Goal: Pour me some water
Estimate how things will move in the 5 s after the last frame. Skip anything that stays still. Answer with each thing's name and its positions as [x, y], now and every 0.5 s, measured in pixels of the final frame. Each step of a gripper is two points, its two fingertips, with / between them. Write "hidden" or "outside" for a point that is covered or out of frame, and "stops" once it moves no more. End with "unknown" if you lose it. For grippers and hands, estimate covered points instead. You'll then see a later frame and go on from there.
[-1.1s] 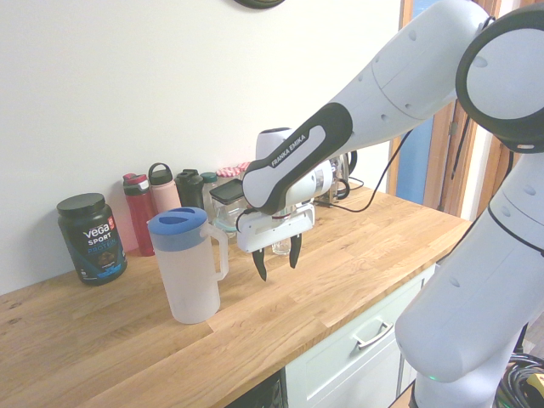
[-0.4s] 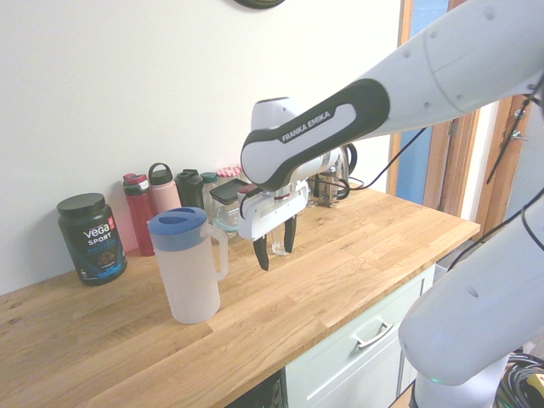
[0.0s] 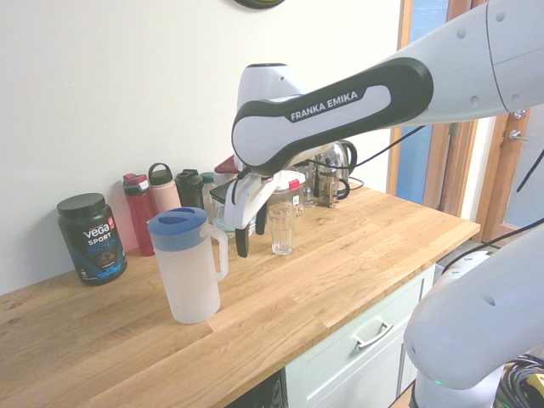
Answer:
translucent pitcher with blue lid: [188, 265] [188, 265] [186, 264] [186, 264] [186, 263] [199, 257] [213, 250] [246, 249] [310, 239] [338, 215] [343, 190]
robot gripper: [243, 257]/[260, 235] [205, 249]/[225, 227] [200, 257]/[219, 235] [206, 253]/[221, 235] [210, 254]/[217, 245] [223, 248]/[229, 241] [237, 240]/[244, 235] [270, 239]/[277, 234] [336, 228]/[342, 223] [363, 203]/[366, 199] [366, 176]/[366, 173]

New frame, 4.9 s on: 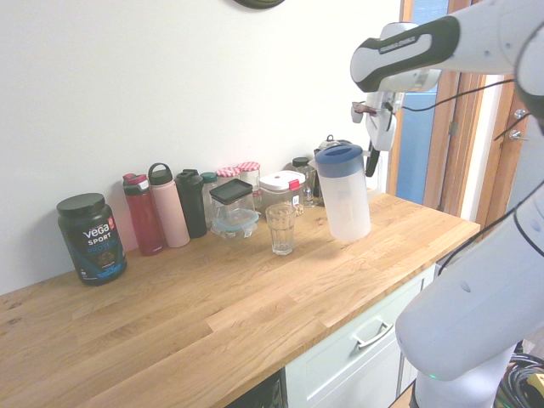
translucent pitcher with blue lid: [345, 191] [327, 181] [326, 196] [325, 192] [323, 189] [319, 191] [328, 180] [332, 184] [333, 211] [309, 217] [245, 214]
robot gripper: [369, 177]/[369, 173] [350, 174]/[346, 171] [345, 184]/[342, 180] [341, 179]/[337, 176] [337, 174]/[333, 172] [331, 176]/[328, 174] [347, 171]/[348, 167] [352, 170]/[354, 167] [354, 196]/[359, 193] [327, 215]/[334, 211] [261, 222]/[268, 218]

